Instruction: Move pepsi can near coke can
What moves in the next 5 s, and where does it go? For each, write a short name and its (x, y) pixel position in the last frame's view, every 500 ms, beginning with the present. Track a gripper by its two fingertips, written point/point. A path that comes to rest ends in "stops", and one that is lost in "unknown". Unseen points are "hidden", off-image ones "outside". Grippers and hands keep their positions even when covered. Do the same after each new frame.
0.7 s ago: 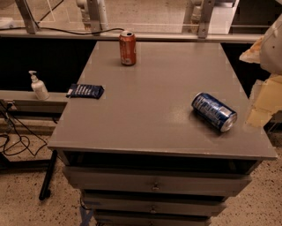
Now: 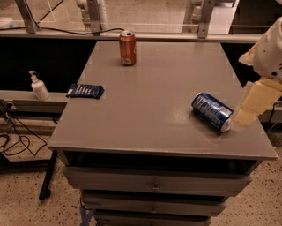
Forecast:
blue pepsi can: (214, 112) (214, 112) (214, 112) (216, 107) (217, 102) (216, 91) (217, 90) (209, 78) (196, 62) (179, 54) (168, 50)
robot gripper: (235, 128)/(240, 60) (216, 126)/(230, 73) (197, 124)/(219, 86) (199, 117)/(216, 90) (201, 110)/(214, 94) (202, 100)/(213, 84) (203, 98)/(214, 82) (196, 86)/(206, 70) (185, 71)/(195, 55) (168, 63)/(178, 46) (158, 59)/(167, 43)

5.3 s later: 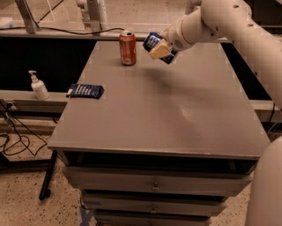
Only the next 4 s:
blue pepsi can: (160, 48) (155, 51) (151, 55) (147, 58) (145, 59) (142, 59) (140, 60) (139, 64) (139, 64)
robot gripper: (151, 56)/(160, 40) (147, 60)/(155, 43) (143, 65)/(150, 47) (140, 69)/(146, 50) (138, 69)/(143, 50) (136, 70)/(140, 50) (133, 72)/(137, 49) (138, 81)/(138, 38) (140, 80)/(142, 36)

